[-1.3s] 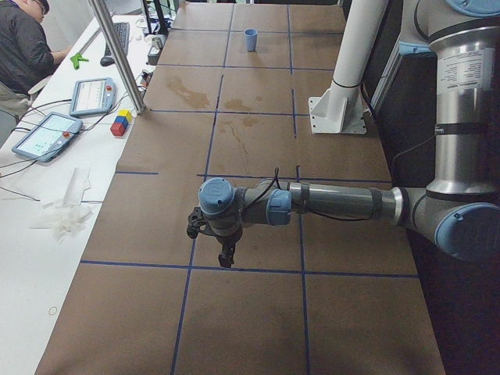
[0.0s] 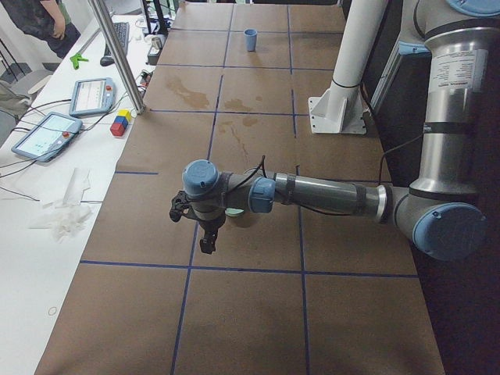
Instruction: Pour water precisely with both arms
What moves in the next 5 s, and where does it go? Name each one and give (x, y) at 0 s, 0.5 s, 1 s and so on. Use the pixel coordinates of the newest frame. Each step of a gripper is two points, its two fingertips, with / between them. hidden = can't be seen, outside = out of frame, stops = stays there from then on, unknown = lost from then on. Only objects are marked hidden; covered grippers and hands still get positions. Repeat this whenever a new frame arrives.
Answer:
light green bowl: (234, 207) (234, 207) (234, 207) (234, 207) (234, 207) (234, 207) (220, 170) (221, 141) (230, 117) (235, 109) (236, 110)
robot's left gripper: (213, 249)/(222, 223) (218, 235)/(224, 211) (232, 229)/(234, 207) (237, 226)/(237, 206) (236, 222)/(236, 208) (236, 213)/(236, 213) (225, 182)/(225, 182) (221, 143)/(220, 142) (233, 121)/(233, 121) (239, 118)/(239, 117) (239, 119)/(238, 114)

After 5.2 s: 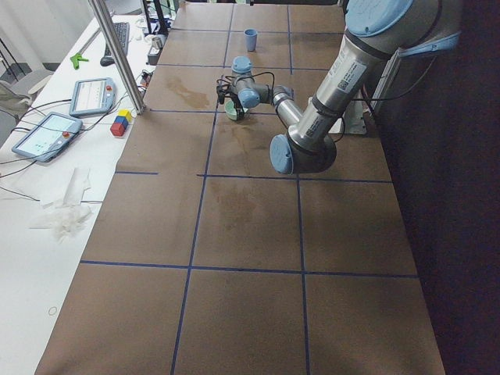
robot's left gripper: (239, 119)/(236, 109) (235, 121)/(234, 107) (233, 127)/(233, 112) stops
robot's right gripper: (254, 6)/outside (251, 6)/outside (250, 11)/(250, 5) (256, 21)/(255, 14) (259, 31)/(258, 25) (260, 40)/(259, 33) (259, 44)/(258, 36) (257, 47)/(255, 39) (255, 48)/(254, 39) (253, 47)/(252, 39) (251, 47)/(250, 38)

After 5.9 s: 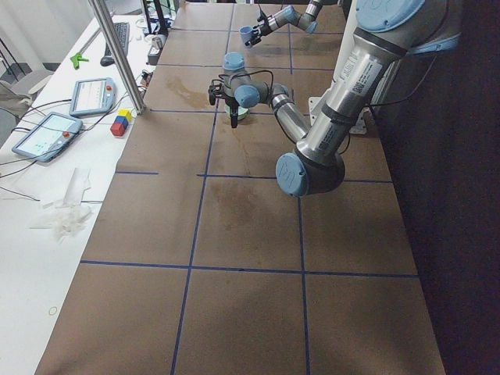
blue cup: (247, 37) (242, 34) (235, 40) (229, 50) (224, 57) hidden hidden hidden hidden hidden hidden
robot's right gripper: (247, 45)/(247, 37) (244, 43)/(242, 34) (235, 48)/(233, 39) (227, 60)/(224, 50) (226, 73)/(223, 61) (230, 82)/(227, 69) (231, 84)/(228, 70) stops

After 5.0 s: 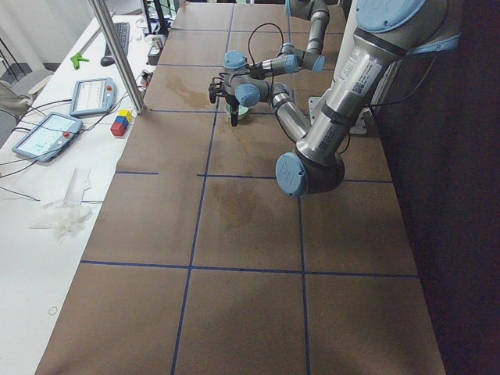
blue cup: hidden hidden hidden hidden hidden hidden hidden (228, 62) (228, 54) (228, 46) (230, 40)
robot's right gripper: (235, 85)/(230, 71) (235, 85)/(230, 71) (235, 85)/(230, 71) (234, 85)/(230, 71) (234, 85)/(230, 71) (234, 85)/(230, 70) (233, 85)/(230, 71) (230, 78)/(228, 66) (228, 67)/(227, 56) (228, 49)/(227, 40) (229, 45)/(228, 37)

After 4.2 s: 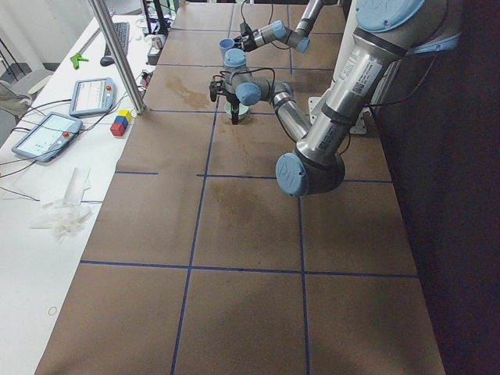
blue cup: (227, 50) (229, 44) (230, 38) (231, 37) (233, 38) (233, 39) stops
robot's right gripper: (228, 61)/(227, 51) (228, 46)/(228, 37) (230, 45)/(229, 37) (232, 44)/(232, 36) (233, 46)/(233, 37) (233, 46)/(233, 38) (234, 47)/(233, 39) (235, 48)/(234, 39) (237, 48)/(235, 39) (243, 51)/(241, 43) (252, 45)/(249, 38)

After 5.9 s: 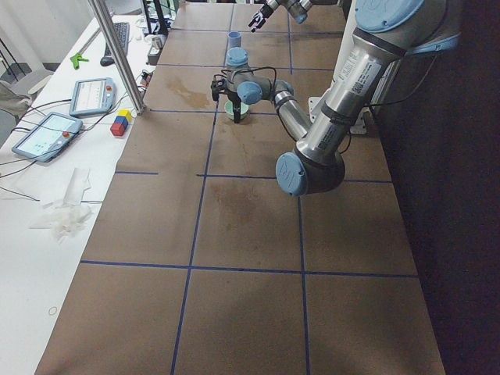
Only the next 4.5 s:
light green bowl: (237, 110) (237, 110) (237, 110) (237, 110) (237, 110) (237, 110) (237, 110) (234, 107) (232, 103) (219, 113)
robot's left gripper: (237, 123)/(236, 107) (238, 122)/(237, 107) (240, 119)/(238, 104) (238, 116)/(236, 101) (238, 118)/(235, 103) (239, 120)/(236, 106) (239, 123)/(236, 110) (237, 119)/(237, 117) (235, 114)/(235, 114) (224, 120)/(224, 119)
robot's right gripper: (253, 32)/(251, 26) (244, 24)/(242, 18) (241, 12)/(239, 7) (242, 8)/(241, 4) (251, 5)/outside (263, 7)/outside stops

